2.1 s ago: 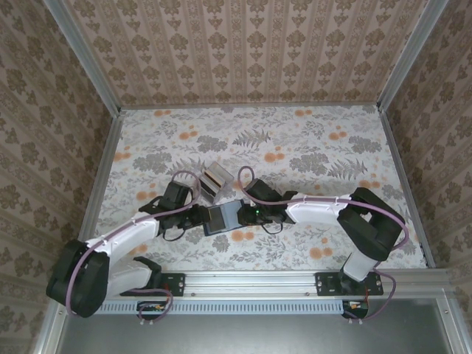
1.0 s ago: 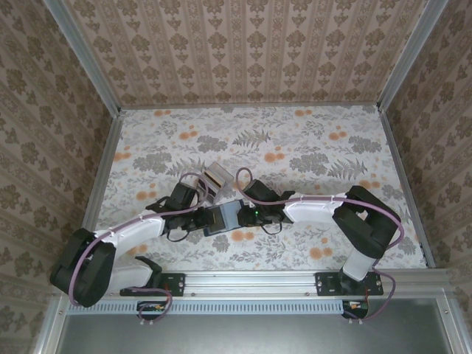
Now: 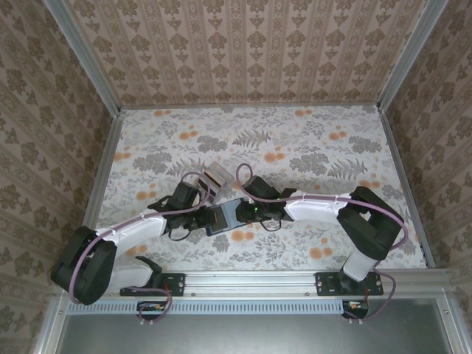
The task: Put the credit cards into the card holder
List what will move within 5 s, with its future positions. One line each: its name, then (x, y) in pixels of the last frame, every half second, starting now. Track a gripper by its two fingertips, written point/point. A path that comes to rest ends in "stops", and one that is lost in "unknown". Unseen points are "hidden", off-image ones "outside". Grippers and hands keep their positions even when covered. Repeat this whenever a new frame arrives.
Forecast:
clear tray of cards: (215, 182) (215, 182) (215, 182) (215, 182) (215, 182) (215, 182) (227, 178) (238, 174) (254, 171) (265, 170) (265, 171)
black credit card: (212, 181) (212, 181) (212, 181) (212, 181) (212, 181) (212, 181) (225, 176) (238, 172) (254, 169) (265, 169) (265, 169)
robot's left gripper: (208, 221)/(213, 219) (209, 221)/(214, 219) (209, 221)/(214, 219) (185, 212)/(193, 208) (184, 185)/(194, 180) (188, 180)/(200, 174) (174, 201)/(186, 193) (173, 208)/(184, 202) (201, 181)/(213, 180) (206, 180)/(217, 181) (203, 181)/(215, 184)
robot's right gripper: (239, 215)/(246, 215) (238, 217)/(244, 217) (229, 216)/(234, 216) (215, 225)/(220, 224) (226, 205)/(236, 202) (243, 178)/(257, 174) (225, 173)/(233, 170) (237, 174)/(238, 174) (275, 171)/(281, 172) (271, 162)/(281, 164) (263, 165)/(276, 166)

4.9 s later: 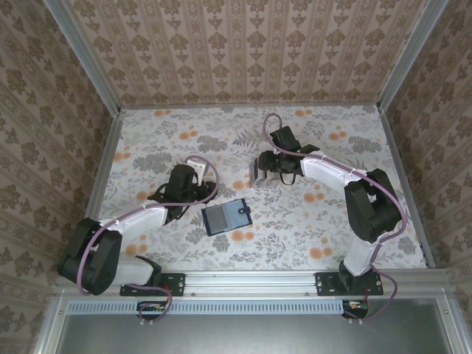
clear tray of cards: (265, 170) (264, 172) (260, 172) (256, 172) stops
black credit card: (265, 169) (264, 170) (263, 167) (266, 166) (264, 170) (248, 200) (235, 214) (235, 214) (234, 213) (231, 213) (230, 213)
robot's left gripper: (203, 183)/(214, 185) (205, 181)/(217, 184) (206, 182)/(217, 185) (208, 183)/(218, 185) (204, 183)/(215, 186) (193, 207)/(202, 205) (198, 221)/(206, 219) (201, 222)/(208, 220) stops
robot's right gripper: (263, 163)/(275, 164) (260, 167)/(272, 169) (259, 167)/(266, 170) (263, 169)/(263, 169) (274, 166)/(274, 166) (251, 202)/(251, 202) (239, 211)/(240, 211) (238, 210)/(238, 210) (240, 210)/(240, 210) (236, 212)/(237, 212) (235, 212)/(235, 212)

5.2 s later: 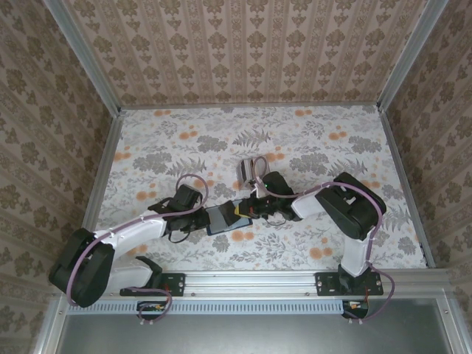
navy blue card holder: (226, 217) (226, 217) (225, 218) (226, 219) (226, 219) (226, 218) (226, 216) (226, 217) (229, 217) (233, 219) (236, 222)
black credit card: (230, 213) (226, 213) (225, 216) (224, 220) (222, 219) (223, 217) (222, 215) (219, 217) (221, 218) (225, 220) (227, 224)
robot's right gripper: (236, 212)/(236, 212) (231, 212)/(232, 213) (232, 216)/(232, 216) (230, 221)/(231, 221) (227, 219)/(228, 220) (229, 215)/(230, 216) (229, 214)/(230, 214) (226, 216)/(228, 216) (228, 217)/(233, 218) (225, 222)/(230, 222) (231, 222)/(239, 221)

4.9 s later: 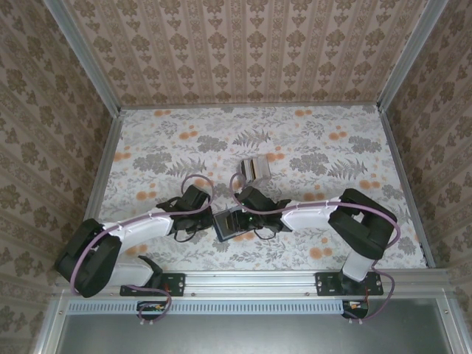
navy blue card holder: (236, 222) (237, 222) (239, 225) (238, 225) (238, 225) (241, 223) (242, 223) (245, 222) stops
black credit card: (227, 223) (228, 224) (228, 226) (227, 226) (227, 226) (231, 225) (232, 224) (234, 223) (237, 222) (233, 223) hidden
robot's left gripper: (209, 222)/(209, 222) (212, 222)/(212, 222) (213, 221)/(213, 221) (206, 225)/(209, 224) (210, 233)/(218, 230) (218, 229)/(226, 226) (216, 225)/(225, 222) (213, 229)/(221, 227) (215, 230)/(223, 228) (219, 229)/(227, 226) (220, 222)/(227, 220)
robot's right gripper: (229, 223)/(237, 222) (231, 224)/(237, 223) (229, 228)/(237, 225) (248, 221)/(259, 217) (249, 222)/(261, 217) (256, 216)/(262, 214) (250, 216)/(261, 210) (257, 216)/(264, 212) (268, 214)/(270, 213) (257, 217)/(257, 217) (247, 218)/(248, 218)

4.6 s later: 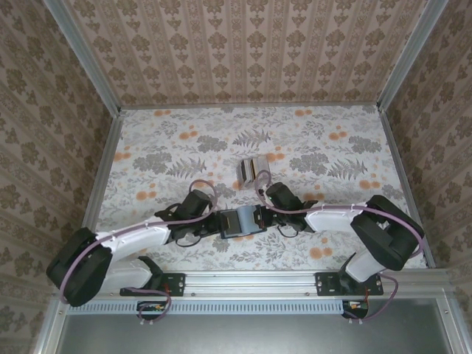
navy blue card holder: (243, 222) (246, 220) (250, 218) stops
robot's left gripper: (219, 228)/(227, 225) (220, 222)/(228, 220) (244, 212)/(252, 211) (250, 214)/(256, 214) (250, 216)/(253, 216) (250, 216)/(253, 216) (250, 216)/(253, 216) (251, 216)/(253, 216) (252, 216)/(254, 215) (249, 217)/(252, 217) (240, 215)/(243, 214)
robot's right gripper: (254, 217)/(255, 217) (248, 217)/(248, 217) (251, 216)/(252, 216) (269, 211)/(271, 212) (271, 215)/(275, 216) (271, 213)/(275, 213) (266, 211)/(272, 211) (258, 214)/(264, 214) (260, 213)/(264, 213) (262, 213)/(262, 213) (258, 211)/(258, 211)

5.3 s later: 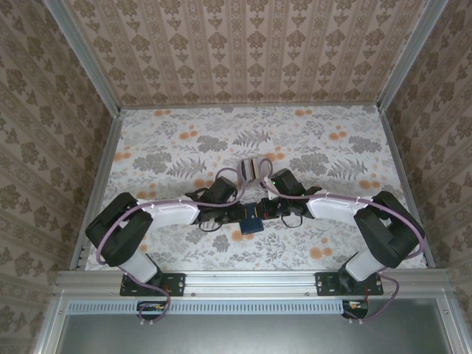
robot's left gripper: (239, 216)/(243, 216) (240, 216)/(243, 216) (240, 216)/(243, 216) (240, 216)/(243, 216) (240, 216)/(243, 216) (240, 216)/(243, 216) (240, 216)/(243, 215) (198, 193)/(215, 191) (168, 191)/(195, 196) (153, 176)/(180, 182) (146, 173)/(173, 176)
robot's right gripper: (256, 213)/(257, 213) (253, 215)/(253, 215) (250, 217)/(251, 216) (251, 216)/(252, 216) (253, 216)/(253, 216) (253, 218)/(253, 217) (252, 218)/(253, 218) (262, 187)/(280, 180) (309, 186)/(338, 181) (328, 183)/(357, 184) (322, 171)/(349, 173)

